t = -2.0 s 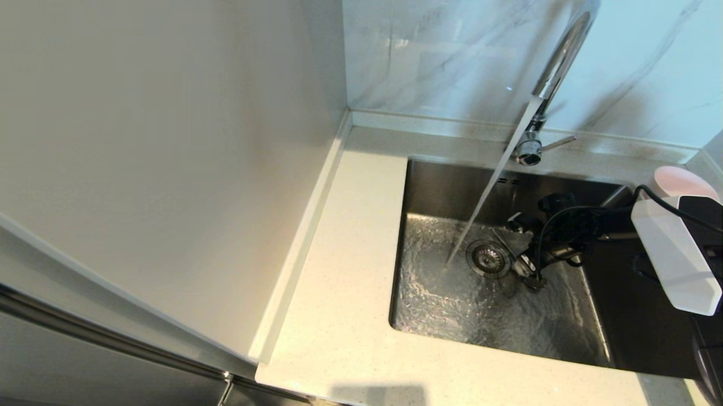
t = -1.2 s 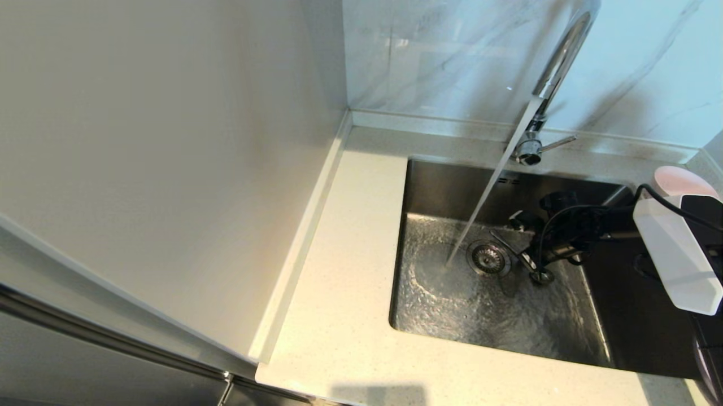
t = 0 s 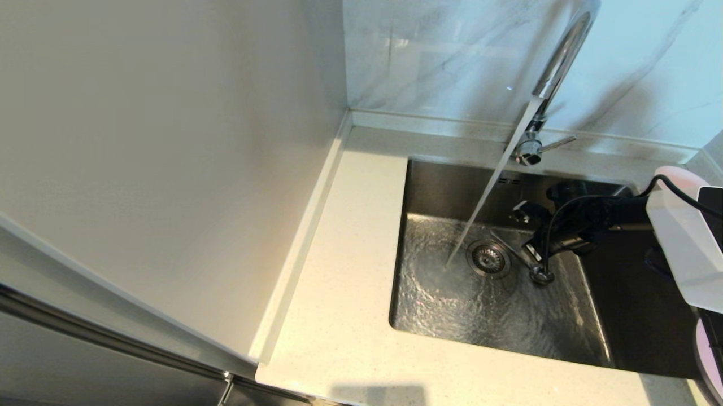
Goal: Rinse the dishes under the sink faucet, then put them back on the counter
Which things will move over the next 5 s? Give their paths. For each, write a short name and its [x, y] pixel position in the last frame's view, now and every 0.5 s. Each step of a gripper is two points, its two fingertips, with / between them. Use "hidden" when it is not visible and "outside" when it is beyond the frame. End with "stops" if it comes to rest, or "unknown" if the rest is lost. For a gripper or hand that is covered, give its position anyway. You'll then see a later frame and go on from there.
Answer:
metal spoon: [523, 261] [523, 261] [523, 261] [523, 261] [523, 261] [523, 261] [523, 260] [523, 256] [542, 246] [575, 242] [592, 235]
robot's right gripper: [528, 242]/[539, 234] [526, 250]/[546, 235] [517, 253]/[539, 236] [515, 255]/[538, 238] [513, 257]/[536, 239] [517, 255]/[532, 243] [525, 249]/[525, 248] [526, 243]/[527, 243] [540, 233]/[541, 233] [573, 229]/[574, 229] [589, 223]/[589, 223]

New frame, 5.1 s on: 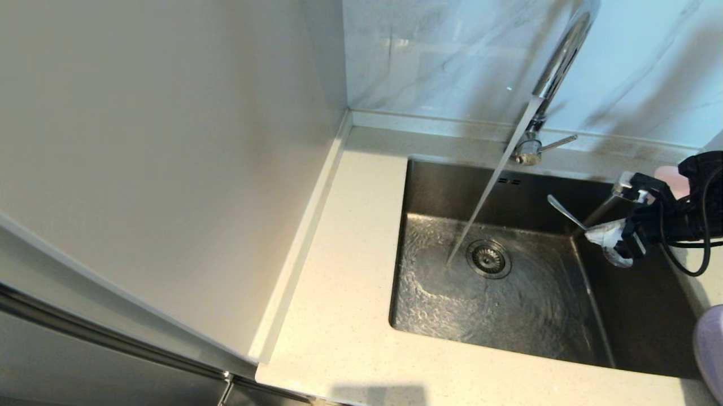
metal spoon: [594, 235] [614, 246] [622, 249] [625, 238] [600, 225] [574, 211] [553, 201] [548, 200] [545, 201] [542, 201] [571, 211]
robot's right gripper: [591, 222]/[592, 222] [610, 229]/[611, 228] [621, 236]/[622, 234] [636, 230]/[636, 228] [600, 205]/[601, 204] [582, 193]/[582, 191] [561, 192]/[562, 191] [557, 193]/[558, 192] [553, 195]/[554, 194] [549, 195]/[549, 193] [579, 201]/[579, 199]

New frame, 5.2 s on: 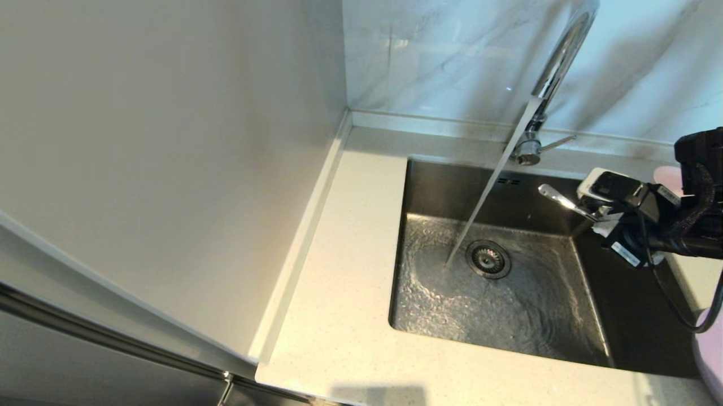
metal spoon: [590, 218] [635, 183] [650, 249] [663, 238] [683, 215] [720, 195] [722, 260] [722, 305] [722, 313] [722, 314] hidden
robot's right gripper: [599, 213]/[600, 211] [626, 173]/[627, 172] [644, 220]/[645, 220] [660, 181]/[661, 180] [673, 195]/[675, 194] outside outside outside outside outside outside

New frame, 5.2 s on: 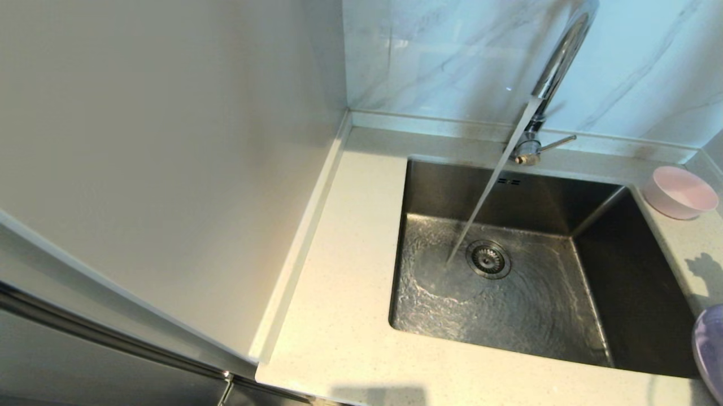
robot's right gripper: outside outside outside outside [718, 268]/outside [691, 226]/outside [678, 193]/outside [663, 207]/[710, 186] [646, 204]/[687, 185] [660, 195]/[667, 192] [658, 194]/[660, 193]

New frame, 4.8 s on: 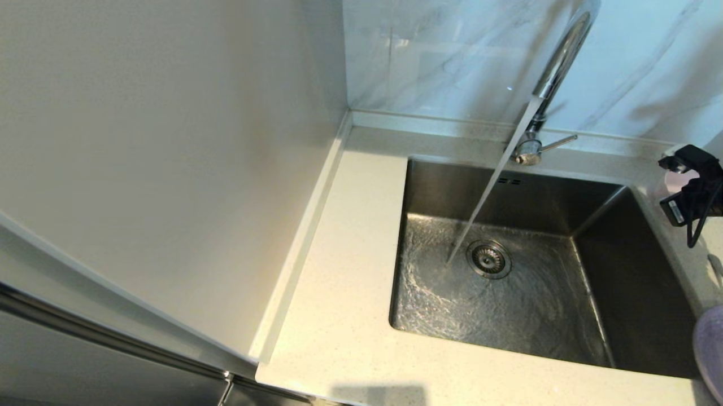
pink bowl: [687, 194] [668, 198] [592, 213] [511, 229] [476, 223] [468, 203] [467, 192] [472, 181] [476, 174] [490, 173] [502, 179]
robot's right gripper: [661, 193]/[662, 193] [647, 198]/[648, 197] [569, 234]/[569, 233] [487, 274]/[487, 272] [444, 205]/[446, 204] [436, 183]/[437, 183] [438, 171]/[440, 171] [446, 161]/[447, 161] [451, 151]/[452, 151] [465, 151]/[466, 151] [473, 158]/[475, 158]

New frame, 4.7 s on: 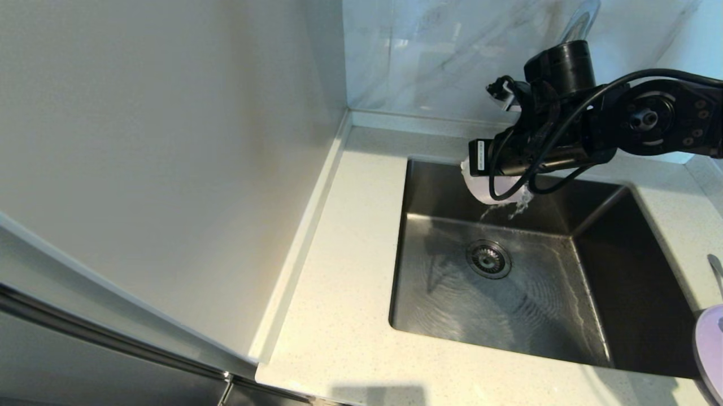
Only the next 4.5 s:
pink bowl: [496, 174] [504, 182] [515, 196] [541, 202] [560, 200] [552, 194] [536, 187] [539, 179] [582, 169] [624, 159]
robot's right gripper: [470, 154]/[471, 154] [478, 163]/[479, 163] [490, 177]/[491, 177] [524, 159]/[525, 160] [557, 151]/[557, 152] [539, 149]/[539, 151] [527, 142]/[527, 143] [517, 138]/[518, 139] [547, 145]/[548, 146] [605, 130]/[606, 131]

